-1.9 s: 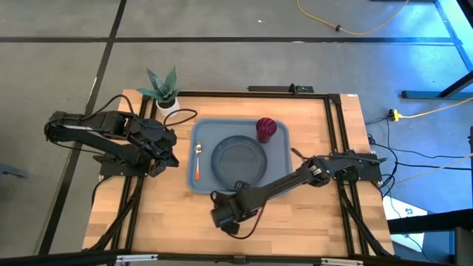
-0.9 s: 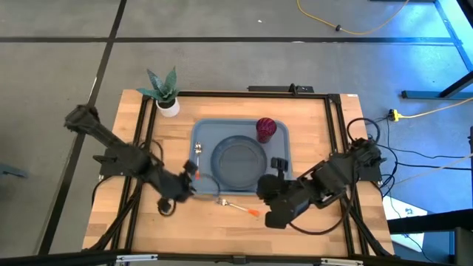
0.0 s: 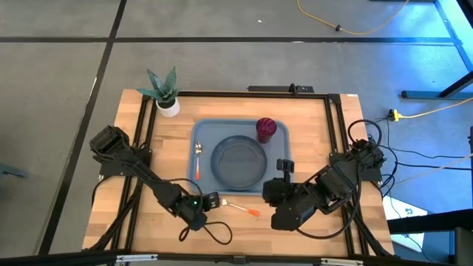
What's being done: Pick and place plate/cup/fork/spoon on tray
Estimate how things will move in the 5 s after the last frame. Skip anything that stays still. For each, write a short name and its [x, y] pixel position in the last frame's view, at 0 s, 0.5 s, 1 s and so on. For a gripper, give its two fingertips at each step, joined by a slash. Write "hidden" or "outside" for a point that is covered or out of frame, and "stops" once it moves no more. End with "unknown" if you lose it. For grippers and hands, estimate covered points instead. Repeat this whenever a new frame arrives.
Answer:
robot's left gripper: [212, 205]/[209, 206] [215, 204]/[212, 205] [212, 200]/[210, 200] [214, 202]/[212, 202] [216, 199]/[214, 200] [216, 199]/[214, 200] [218, 197]/[216, 198] [218, 197]/[217, 198] [215, 198]/[215, 198] [207, 204]/[207, 204] [210, 198]/[210, 198]

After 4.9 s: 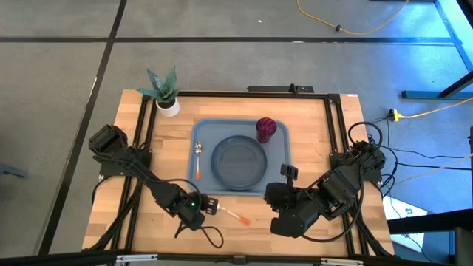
fork with orange handle: [228, 212] [232, 200] [235, 189] [236, 185] [241, 182] stops
robot's left gripper: [209, 200]/[209, 200] [214, 191]/[214, 191] [214, 181]/[214, 181] [213, 174]/[213, 174] stops
robot's right gripper: [265, 199]/[265, 196] [260, 198]/[261, 194] [254, 199]/[255, 196] [241, 194]/[242, 191] [237, 186]/[237, 184] [234, 187]/[234, 185] [234, 184]/[234, 182] [238, 183]/[238, 181] stops

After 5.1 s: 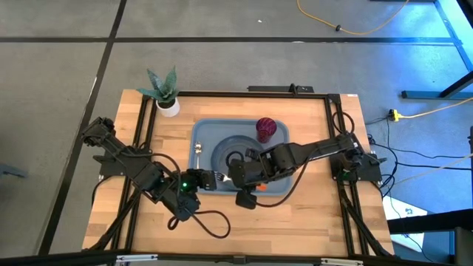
robot's left gripper: [213, 174]/[213, 174] [213, 174]/[213, 174] [212, 163]/[210, 164] [192, 159]/[191, 161] [173, 168]/[172, 170] [164, 162]/[163, 165] stops
robot's right gripper: [237, 182]/[237, 181] [236, 183]/[236, 183] [236, 183]/[236, 183] [225, 175]/[225, 175] [214, 167]/[214, 167] [200, 162]/[200, 162] [207, 156]/[207, 156] [207, 155]/[207, 155] [208, 154]/[208, 154] [209, 152]/[209, 152] [209, 158]/[210, 158]

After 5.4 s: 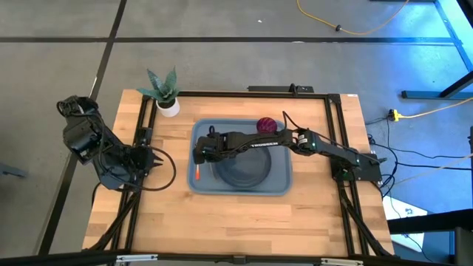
robot's left gripper: [163, 162]/[162, 164] [161, 165]/[160, 167] [172, 161]/[172, 161] [202, 158]/[202, 158] [207, 154]/[207, 157] [207, 152]/[206, 153] [208, 151]/[206, 153] [207, 152]/[206, 154] [208, 150]/[208, 151] stops
robot's right gripper: [208, 157]/[209, 157] [201, 154]/[203, 154] [227, 153]/[227, 153] [252, 160]/[252, 159] [258, 164]/[258, 163] [264, 155]/[265, 154] [270, 150]/[270, 149] stops

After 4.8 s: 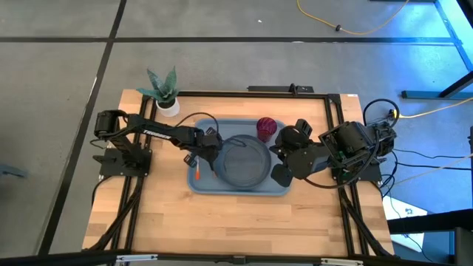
robot's left gripper: [208, 150]/[208, 150] [213, 147]/[213, 147] [211, 139]/[210, 140] [208, 150]/[207, 151] [207, 151]/[206, 152] [210, 152]/[209, 153] [210, 152]/[209, 153] [208, 148]/[207, 149] [207, 151]/[206, 152] [208, 151]/[208, 151] [213, 157]/[213, 157]

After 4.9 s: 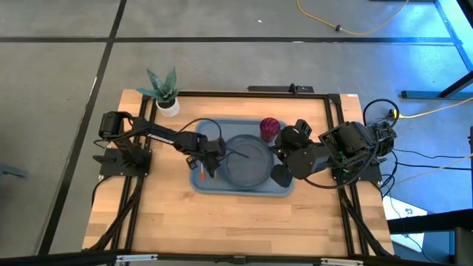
robot's left gripper: [214, 156]/[214, 156] [212, 158]/[211, 159] [212, 151]/[211, 152] [214, 146]/[213, 148] [212, 146]/[211, 148] [210, 160]/[210, 160] [213, 170]/[213, 170] [213, 166]/[213, 166] [215, 153]/[215, 153] [196, 160]/[196, 160] [197, 167]/[197, 167]
robot's right gripper: [270, 149]/[270, 149] [270, 150]/[270, 150] [270, 150]/[270, 150] [270, 150]/[270, 150] [270, 149]/[270, 149] [270, 149]/[270, 149] [270, 149]/[270, 149] [270, 146]/[270, 146] [273, 143]/[273, 142] [290, 142]/[290, 142] [288, 160]/[289, 160]

